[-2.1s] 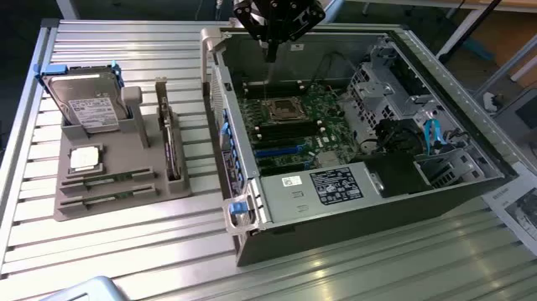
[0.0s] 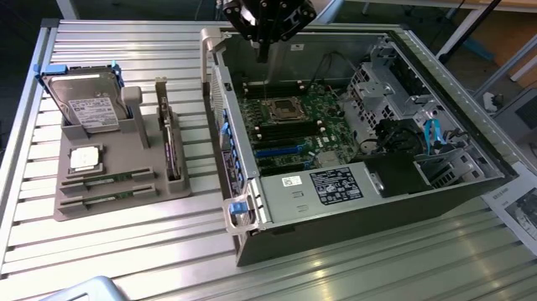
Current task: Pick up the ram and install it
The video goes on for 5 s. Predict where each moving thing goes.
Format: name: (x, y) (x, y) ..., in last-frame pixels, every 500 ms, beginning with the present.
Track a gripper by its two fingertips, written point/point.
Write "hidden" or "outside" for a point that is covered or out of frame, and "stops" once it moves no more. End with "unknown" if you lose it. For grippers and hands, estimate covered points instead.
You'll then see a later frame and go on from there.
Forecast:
black robot gripper: (259, 62)/(264, 62) (255, 62)/(260, 62) (250, 62)/(255, 62) (245, 62)/(250, 62) (239, 62)/(244, 62) (233, 62)/(238, 62) (226, 63)/(231, 63) (219, 64)/(224, 64) (211, 64)/(216, 64) (202, 64)/(208, 64) (193, 64)/(199, 64)

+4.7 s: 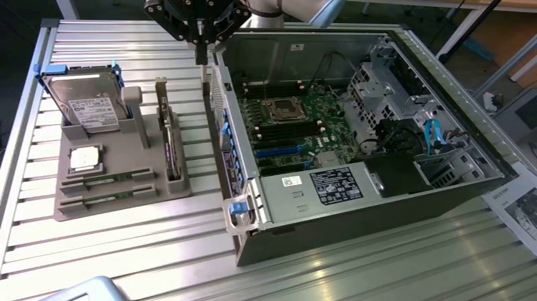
black robot gripper: (199, 64)/(205, 64) (190, 64)/(196, 64) (182, 65)/(187, 65) (174, 65)/(180, 65) (165, 65)/(171, 65) (156, 66)/(163, 66) (148, 66)/(154, 66) (141, 66)/(148, 66) (132, 67)/(139, 67) (123, 67)/(129, 67) (113, 67)/(120, 67)

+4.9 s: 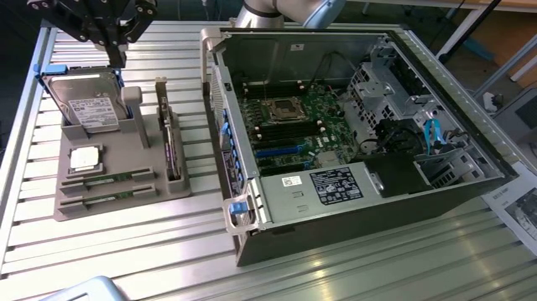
black robot gripper: (115, 67)/(122, 67) (105, 67)/(112, 67) (95, 68)/(102, 67) (86, 69)/(92, 68) (75, 69)/(81, 69) (71, 69)/(78, 69) (70, 70)/(77, 69) (70, 71)/(77, 70) (69, 75)/(76, 74) (68, 78)/(75, 77) (67, 81)/(75, 80)

